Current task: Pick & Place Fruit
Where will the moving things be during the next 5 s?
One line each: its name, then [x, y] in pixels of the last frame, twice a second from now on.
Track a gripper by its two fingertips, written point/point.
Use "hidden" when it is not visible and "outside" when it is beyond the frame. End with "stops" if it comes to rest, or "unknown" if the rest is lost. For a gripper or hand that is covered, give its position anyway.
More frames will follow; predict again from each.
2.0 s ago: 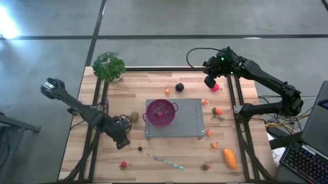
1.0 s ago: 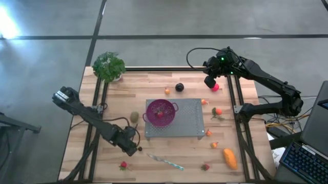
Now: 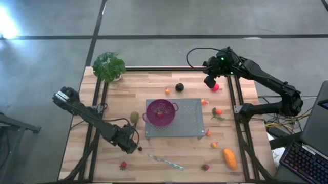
purple colander: [160, 113] [160, 113] [160, 113] [160, 113] [160, 113] [160, 113] [160, 113] [160, 113] [161, 114] [162, 117] [163, 119]
red strawberry: [160, 113] [160, 113] [160, 113] [160, 113] [160, 113] [160, 113] [160, 113] [160, 113] [161, 116] [163, 119] [165, 120]
dark berry: hidden hidden hidden hidden hidden hidden [142, 109] [151, 105] hidden hidden hidden
robot's left gripper: [125, 138]/[130, 142] [126, 138]/[130, 142] [126, 138]/[129, 141] [126, 140]/[128, 142] [129, 133]/[131, 135] [134, 114]/[135, 117] [145, 104]/[147, 108] [155, 100]/[156, 104] [154, 99]/[156, 103] [156, 102]/[157, 105] [158, 108]/[158, 112]

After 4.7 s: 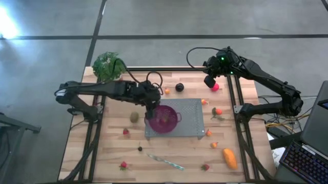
robot's left gripper: [158, 100]/[159, 104] [157, 111]/[157, 115] [156, 113]/[156, 118] [145, 107]/[146, 114] [132, 119]/[134, 126] [125, 133]/[128, 139] [128, 137]/[131, 142] [128, 138]/[130, 144] [127, 138]/[131, 145] [132, 140]/[135, 148] [135, 141]/[137, 149]

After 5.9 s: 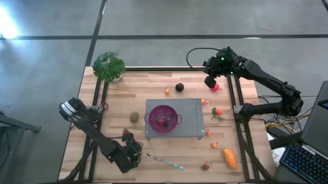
small blackberry: [140, 149] [139, 149] [139, 149] [139, 149] [139, 149] [139, 150] [141, 147] [150, 130] [157, 114] [162, 111] [163, 114]
robot's left gripper: [140, 145]/[141, 153] [139, 144]/[140, 152] [136, 145]/[138, 152] [137, 145]/[138, 151] [137, 146]/[138, 150] [137, 146]/[138, 150] [141, 148]/[141, 152] [150, 132]/[150, 137] [160, 109]/[161, 113] [162, 108]/[162, 112] [163, 111]/[163, 115]
robot's right gripper: [203, 71]/[203, 71] [203, 71]/[203, 71] [203, 71]/[203, 71] [203, 72]/[203, 71] [203, 71]/[203, 71] [203, 71]/[203, 71] [203, 71]/[203, 71] [203, 71]/[203, 71] [204, 72]/[204, 72] [212, 79]/[212, 79] [213, 100]/[213, 99]

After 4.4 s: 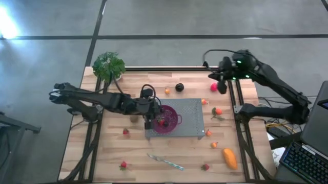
small blackberry: [162, 110] [163, 113] [163, 114] [164, 117] stops
robot's left gripper: [162, 107]/[162, 111] [163, 110]/[163, 115] [162, 111]/[162, 115] [161, 110]/[162, 117] [159, 105]/[159, 113] [144, 93]/[146, 101] [144, 95]/[146, 103] [133, 102]/[135, 109] [131, 108]/[134, 114] [131, 110]/[134, 116] [139, 112]/[140, 120]
robot's right gripper: [209, 77]/[209, 77] [213, 97]/[213, 97] [215, 103]/[215, 103] stops

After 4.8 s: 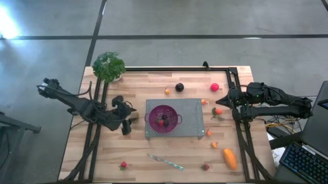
robot's left gripper: [137, 110]/[139, 117] [130, 108]/[130, 116] [122, 104]/[122, 111] [123, 106]/[123, 113] [126, 111]/[126, 117] stops
robot's right gripper: [215, 103]/[215, 103] [215, 103]/[215, 103] [212, 104]/[212, 104] [214, 108]/[214, 108] [215, 118]/[215, 118] [218, 130]/[218, 130] [220, 141]/[220, 141] [218, 145]/[219, 143] [215, 149]/[218, 142] [214, 147]/[216, 142] [213, 148]/[215, 142]

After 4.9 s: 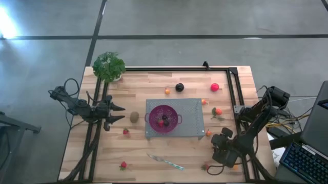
orange cherry: [214, 145] [214, 145] [214, 146] [214, 149] [213, 148] [209, 140] [203, 130] [197, 120] [195, 117] [194, 119] [193, 120]
robot's left gripper: [126, 111]/[126, 117] [126, 111]/[126, 117] [126, 111]/[126, 117] [126, 111]/[126, 117] [126, 111]/[126, 117] [126, 111]/[125, 118] [128, 112]/[128, 119] [145, 113]/[146, 122] [160, 114]/[162, 122] [168, 113]/[168, 122] [172, 110]/[172, 118]
robot's right gripper: [213, 148]/[215, 142] [213, 146]/[215, 141] [213, 147]/[214, 143] [213, 152]/[213, 148] [210, 153]/[209, 148] [207, 141]/[206, 135] [198, 127]/[198, 122] [193, 121]/[194, 115] [192, 120]/[193, 114] [192, 121]/[192, 116] [191, 122]/[191, 116]

